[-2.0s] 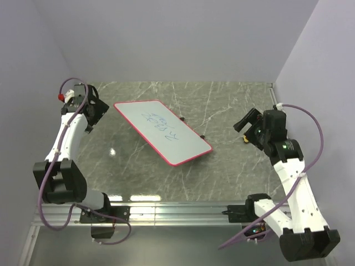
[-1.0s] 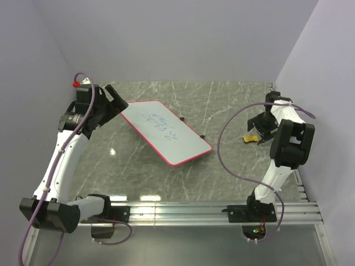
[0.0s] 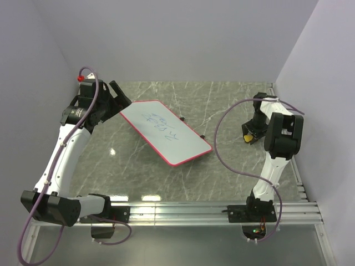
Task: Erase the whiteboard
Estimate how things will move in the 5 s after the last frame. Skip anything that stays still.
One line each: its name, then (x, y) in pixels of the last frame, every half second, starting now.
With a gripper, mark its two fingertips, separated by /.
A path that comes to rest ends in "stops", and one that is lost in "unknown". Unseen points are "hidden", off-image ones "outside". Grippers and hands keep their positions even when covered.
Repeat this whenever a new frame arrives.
red-framed whiteboard: (163, 131) (163, 131) (163, 131) (163, 131) (163, 131) (172, 121) (176, 121) (175, 124) (174, 128) stops
yellow and black eraser: (250, 138) (254, 140) (255, 140) (247, 131) (230, 117) (228, 119) (206, 112) (170, 98) (178, 108) (188, 121) (174, 100)
robot's left gripper: (113, 112)/(130, 101) (113, 110)/(130, 99) (121, 109)/(139, 99) (123, 126)/(142, 116) (132, 137)/(149, 127) (158, 111)/(158, 111) (166, 106)/(166, 106) (165, 110)/(165, 110) (164, 114)/(164, 114) stops
robot's right gripper: (246, 137)/(252, 144) (250, 139)/(257, 146) (253, 141)/(257, 146) (243, 129)/(247, 134) (226, 115)/(230, 121) (224, 117)/(228, 122) (205, 116)/(209, 121) (167, 99)/(172, 103) (176, 111)/(181, 115) (184, 122)/(189, 125) (170, 102)/(174, 106)

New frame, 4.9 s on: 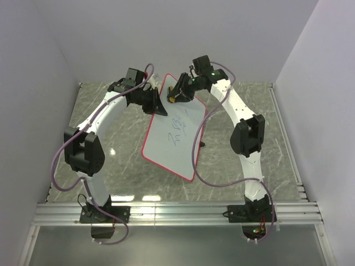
yellow and black eraser: (171, 96) (192, 124) (191, 127) (186, 127) (176, 124) (173, 127) (181, 140) (167, 134) (168, 140) (182, 155) (191, 147)
robot's right gripper: (168, 98)/(173, 102) (192, 129)/(196, 133) (173, 97)/(177, 101) (183, 129)/(188, 133) (171, 125)/(177, 129) (169, 129)/(174, 132) (181, 147)/(186, 151) (155, 129)/(160, 132) (166, 144)/(171, 147) (174, 154)/(179, 157) (186, 163)/(192, 166)

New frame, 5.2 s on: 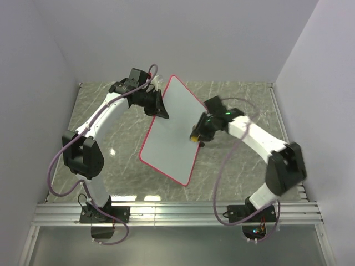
red-framed whiteboard: (174, 131) (174, 131) (170, 122) (163, 108) (167, 110) (170, 111) (170, 115) (170, 118) stops
yellow and black eraser: (195, 135) hidden hidden hidden hidden hidden hidden (252, 142) stops
robot's left gripper: (167, 117)/(168, 117) (169, 116)/(169, 116) (150, 103)/(150, 103) (151, 98)/(152, 97) (156, 98)/(157, 97) (165, 98)/(165, 98) (165, 100)/(166, 100) (159, 104)/(165, 104) (152, 96)/(161, 96) (109, 91)/(128, 83) (98, 107)/(117, 95)
robot's right gripper: (192, 136)/(198, 139) (226, 148)/(237, 159) (226, 150)/(238, 160) (227, 153)/(238, 163) (227, 154)/(239, 163) (226, 154)/(239, 163) (225, 150)/(238, 158) (223, 148)/(235, 155) (222, 152)/(235, 160) (222, 132)/(235, 140) (223, 105)/(236, 115)

